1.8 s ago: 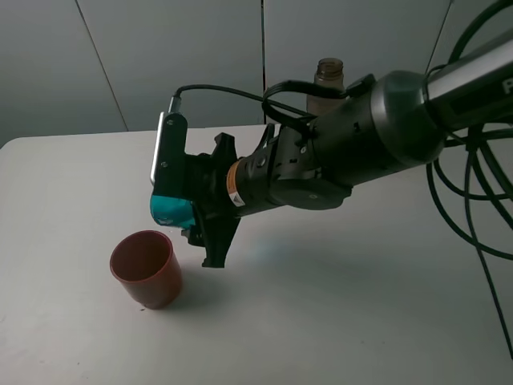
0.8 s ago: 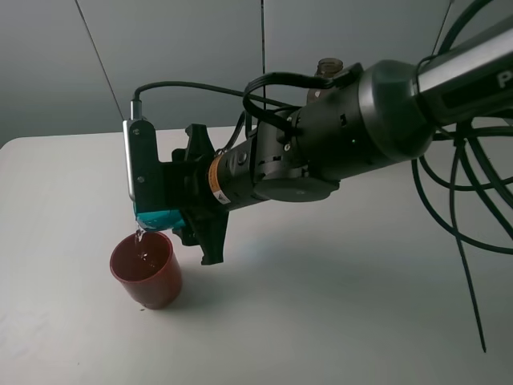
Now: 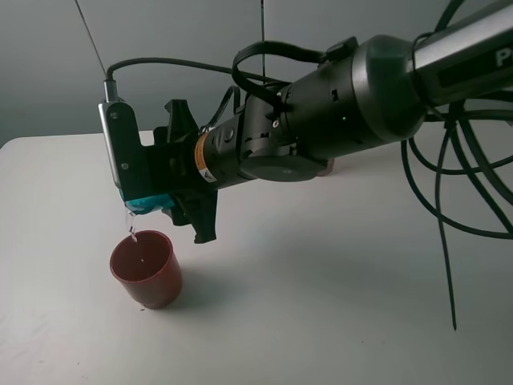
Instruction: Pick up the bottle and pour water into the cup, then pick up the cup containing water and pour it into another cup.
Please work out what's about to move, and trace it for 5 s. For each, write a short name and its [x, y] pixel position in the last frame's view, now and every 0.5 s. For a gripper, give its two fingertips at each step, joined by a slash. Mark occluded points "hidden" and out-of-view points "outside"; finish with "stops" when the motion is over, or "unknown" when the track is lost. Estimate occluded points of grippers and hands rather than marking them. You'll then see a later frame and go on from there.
teal translucent cup: [150, 185] [150, 187] [149, 188] [147, 187] [143, 187] [140, 184] [136, 173] [135, 169] [134, 172] [134, 175] [132, 176]
black robot gripper: [164, 210]/[154, 152] [167, 209]/[151, 154] [170, 208]/[147, 156] [169, 205]/[141, 155] [168, 202]/[134, 153] [166, 197]/[128, 150] [163, 185]/[124, 140] [161, 178]/[121, 135] [160, 179]/[119, 137] [159, 180]/[117, 139] [156, 182]/[115, 140]

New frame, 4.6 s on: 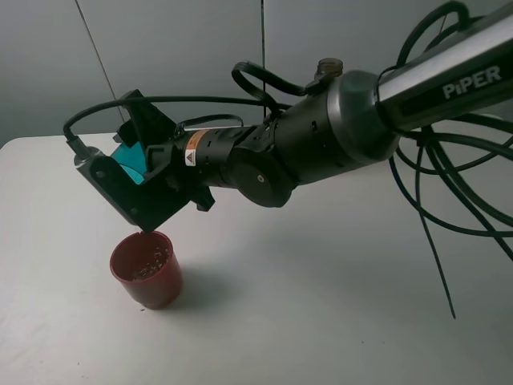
teal translucent cup: [134, 175] [131, 176] [129, 177] [127, 178] [136, 157] [173, 116] [224, 102] [257, 125] [274, 162] [276, 190] [277, 198]
black robot gripper: [159, 180]/[117, 140] [156, 182]/[114, 140] [153, 183]/[111, 140] [151, 184]/[110, 139] [151, 174]/[136, 127] [168, 147]/[194, 106] [205, 130]/[247, 104] [234, 147]/[279, 125] [254, 180]/[294, 159] [260, 205]/[296, 184] [261, 213]/[297, 192]

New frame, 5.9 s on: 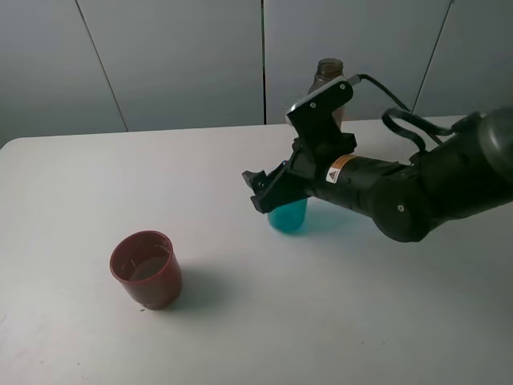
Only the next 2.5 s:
black robot gripper: [246, 176]/[293, 148] [321, 223]/[337, 195] outside outside outside outside

